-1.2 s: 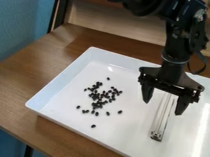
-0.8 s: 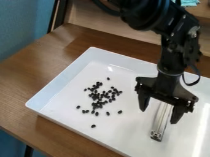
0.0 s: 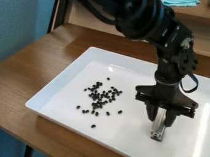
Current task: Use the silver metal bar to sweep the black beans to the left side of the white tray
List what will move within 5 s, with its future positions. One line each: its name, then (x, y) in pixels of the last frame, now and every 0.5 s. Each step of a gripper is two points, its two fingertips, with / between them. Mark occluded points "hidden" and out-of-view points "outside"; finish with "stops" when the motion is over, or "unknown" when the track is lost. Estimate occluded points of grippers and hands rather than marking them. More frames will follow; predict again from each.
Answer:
silver metal bar: (163, 112) (158, 112) (135, 106) (116, 100) (98, 94) (81, 89) (80, 82) (91, 77) (137, 78) (172, 94) (176, 97)
pile of black beans: (100, 98) (100, 98) (100, 98) (97, 97) (87, 93) (72, 89) (68, 88) stops
black robot gripper: (152, 121)/(167, 127) (147, 120)/(161, 126) (122, 111)/(134, 116) (102, 105)/(113, 109) (83, 99)/(93, 103) (66, 93)/(75, 98) (64, 85)/(74, 90) (75, 78)/(86, 83) (125, 80)/(136, 85) (160, 100)/(174, 105) (165, 104)/(178, 108)

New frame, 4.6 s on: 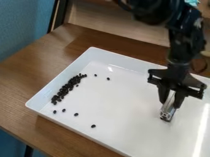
silver metal bar: (174, 97) (176, 97) (157, 91) (134, 86) (112, 83) (92, 82) (77, 85) (82, 81) (127, 87) (167, 100) (186, 112)
black robot gripper: (163, 104)/(176, 108) (166, 104)/(179, 108) (147, 97)/(159, 101) (124, 91)/(136, 93) (101, 89)/(113, 91) (81, 88)/(92, 89) (66, 90)/(77, 92) (69, 85)/(81, 88) (116, 90)/(128, 94) (157, 106)/(171, 111) (172, 122)/(193, 129)

